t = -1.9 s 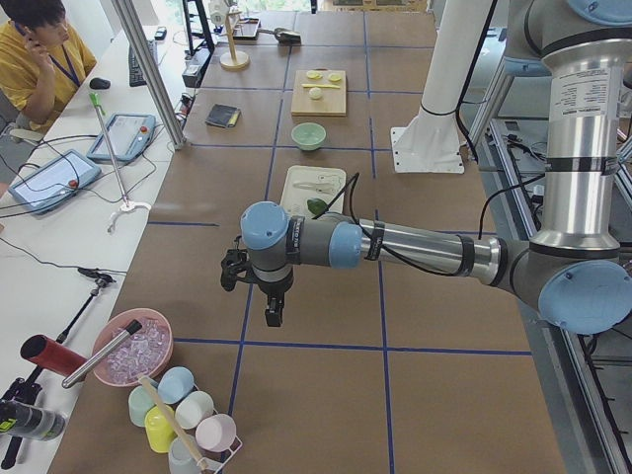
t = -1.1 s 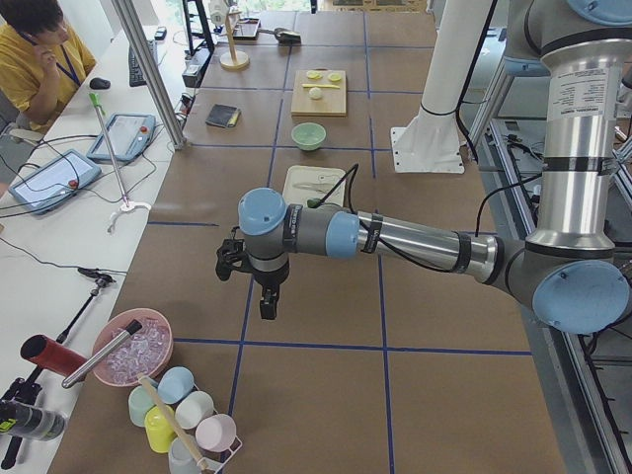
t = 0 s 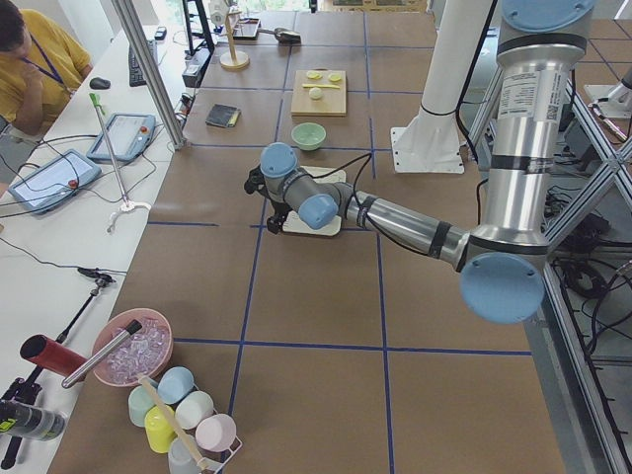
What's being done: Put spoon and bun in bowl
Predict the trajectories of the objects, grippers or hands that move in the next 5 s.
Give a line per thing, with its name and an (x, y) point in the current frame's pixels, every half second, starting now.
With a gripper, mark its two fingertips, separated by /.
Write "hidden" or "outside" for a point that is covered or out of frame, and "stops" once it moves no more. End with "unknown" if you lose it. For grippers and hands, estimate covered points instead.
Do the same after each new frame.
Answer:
white spoon: hidden (314, 186) (314, 186) (314, 186) (314, 176) (314, 156) (316, 146) (318, 136) (320, 133) (321, 134) hidden
robot's left gripper: (286, 205)/(300, 183) (298, 185)/(308, 167) (296, 192)/(305, 175) (299, 190)/(303, 184) (302, 186)/(303, 185) (300, 157)/(301, 156) (303, 128)/(304, 127) (299, 130)/(301, 124) (295, 129)/(299, 121) (286, 133)/(292, 123) (283, 142)/(290, 132)
robot's right gripper: (317, 14)/(314, 11) (319, 16)/(317, 12) (319, 16)/(318, 12) (319, 16)/(318, 12) (319, 16)/(318, 12) (319, 16)/(318, 13) (319, 17)/(318, 14) (320, 18)/(319, 15) (320, 19)/(319, 16) (319, 36)/(318, 32) (319, 69)/(320, 63)

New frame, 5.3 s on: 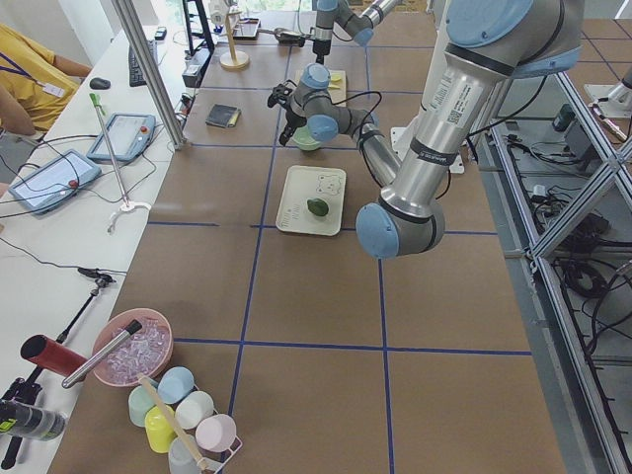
robot's left gripper: (283, 144)/(291, 133) (283, 145)/(291, 133) (282, 145)/(291, 133) (282, 145)/(291, 133) (283, 146)/(292, 134) (281, 152)/(291, 140) (281, 154)/(291, 141) (280, 163)/(290, 150) (259, 205)/(273, 193) (227, 285)/(251, 263) (245, 328)/(262, 296)
robot's right gripper: (318, 84)/(320, 78) (317, 94)/(320, 86) (319, 96)/(321, 89) (318, 93)/(318, 92) (313, 95)/(313, 94) (318, 113)/(318, 112) (314, 122)/(316, 118) (312, 113)/(317, 105) (316, 67)/(319, 59) (314, 24)/(314, 18) (317, 15)/(315, 9)

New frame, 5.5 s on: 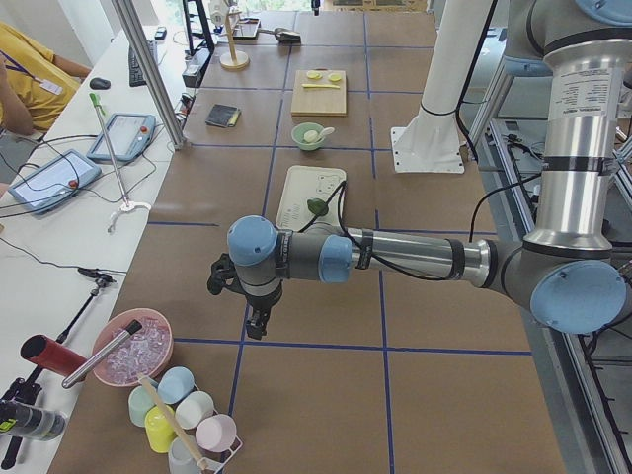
robot's left gripper: (262, 331)/(276, 297) (268, 339)/(281, 305) (263, 333)/(278, 300) (266, 338)/(280, 305) (270, 350)/(282, 315) (277, 349)/(285, 314) (282, 351)/(289, 315) (281, 350)/(289, 314) stops

